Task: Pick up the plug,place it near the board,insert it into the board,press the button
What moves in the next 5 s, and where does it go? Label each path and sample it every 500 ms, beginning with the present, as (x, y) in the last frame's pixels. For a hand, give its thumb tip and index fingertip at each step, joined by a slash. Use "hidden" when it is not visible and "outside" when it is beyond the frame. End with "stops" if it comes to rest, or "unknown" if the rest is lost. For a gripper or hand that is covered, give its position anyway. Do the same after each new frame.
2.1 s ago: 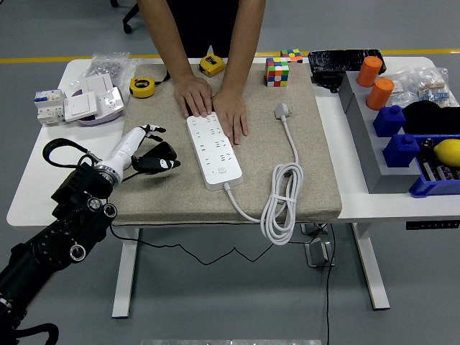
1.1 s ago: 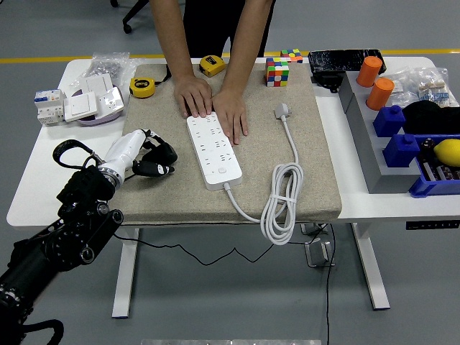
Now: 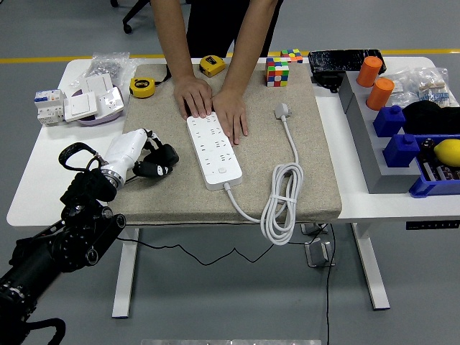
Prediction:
black power adapter plug: (163, 156) (165, 152) (172, 137) (192, 135) (203, 140) (199, 142) (193, 142) (191, 144) (189, 147) stops
white and black robot hand: (172, 169)/(162, 147) (175, 164)/(164, 142) (182, 149)/(170, 126) (202, 148)/(190, 123) (211, 154)/(202, 127) (206, 155)/(200, 129) (201, 155)/(195, 129) (198, 157)/(193, 132) (196, 160)/(190, 135) stops

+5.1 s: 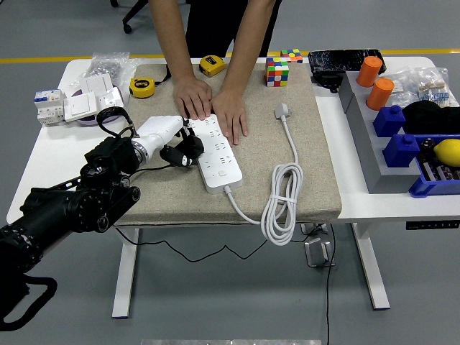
white and black robot hand: (195, 162)/(193, 135) (195, 162)/(196, 133) (202, 160)/(199, 127) (196, 125)/(185, 103) (177, 103)/(167, 102) (192, 138)/(178, 131) (206, 152)/(186, 135) (216, 158)/(195, 136) (224, 161)/(205, 137) (234, 166)/(215, 140) (243, 170)/(225, 142)

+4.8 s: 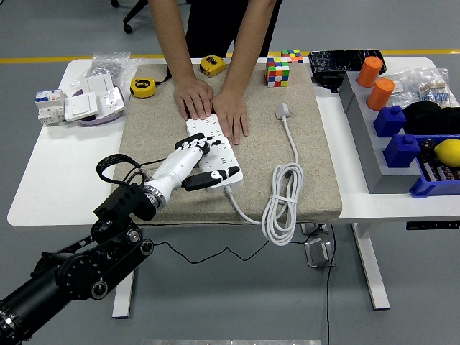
white and black robot hand: (239, 169)/(221, 142) (238, 172)/(219, 141) (222, 175)/(199, 139) (224, 179)/(202, 141) (228, 181)/(207, 143) (237, 180)/(216, 142) (267, 184)/(255, 145) (228, 195)/(237, 166) (215, 196)/(227, 171) (211, 199)/(224, 173) (217, 195)/(230, 169)

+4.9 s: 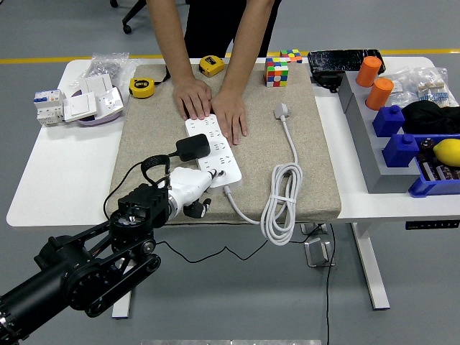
white and black robot hand: (209, 201)/(223, 173) (247, 171)/(259, 155) (264, 180)/(247, 123) (241, 200)/(240, 159) (211, 205)/(221, 181) (204, 203)/(214, 180) (213, 195)/(223, 170) (211, 193)/(220, 170) (212, 193)/(222, 170) (211, 197)/(222, 172) (212, 198)/(223, 172)

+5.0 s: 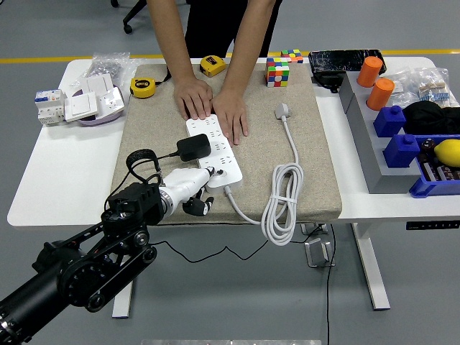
white and black robot hand: (212, 198)/(223, 172) (211, 201)/(223, 173) (233, 167)/(244, 137) (263, 114)/(245, 65) (208, 68)/(199, 52) (78, 37)/(75, 19) (0, 18)/(0, 3) (11, 26)/(32, 22) (102, 75)/(126, 65) (210, 144)/(196, 108) (204, 164)/(196, 124)
human hand on the left: (211, 103)/(208, 116) (211, 103)/(208, 116) (210, 103)/(208, 116) (200, 135)/(210, 154) (198, 134)/(208, 152) (198, 134)/(208, 151) (199, 120)/(206, 136) (204, 103)/(203, 114) (209, 106)/(206, 115) stops
human hand on the right: (212, 107)/(227, 137) (212, 107)/(227, 137) (211, 107)/(226, 137) (206, 111)/(220, 135) (201, 114)/(214, 136) (201, 114)/(214, 136) (201, 114)/(217, 133) (204, 111)/(224, 131) (210, 109)/(227, 135) stops

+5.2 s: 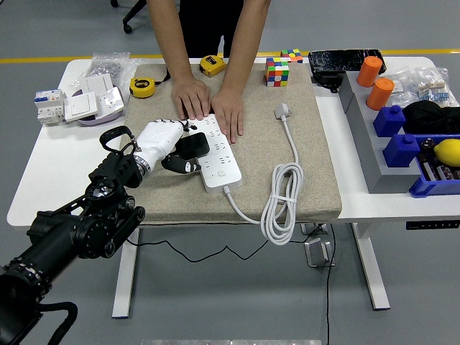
white and black robot hand: (201, 167)/(196, 128) (195, 161)/(188, 134) (194, 159)/(185, 136) (196, 155)/(184, 136) (198, 155)/(187, 136) stops

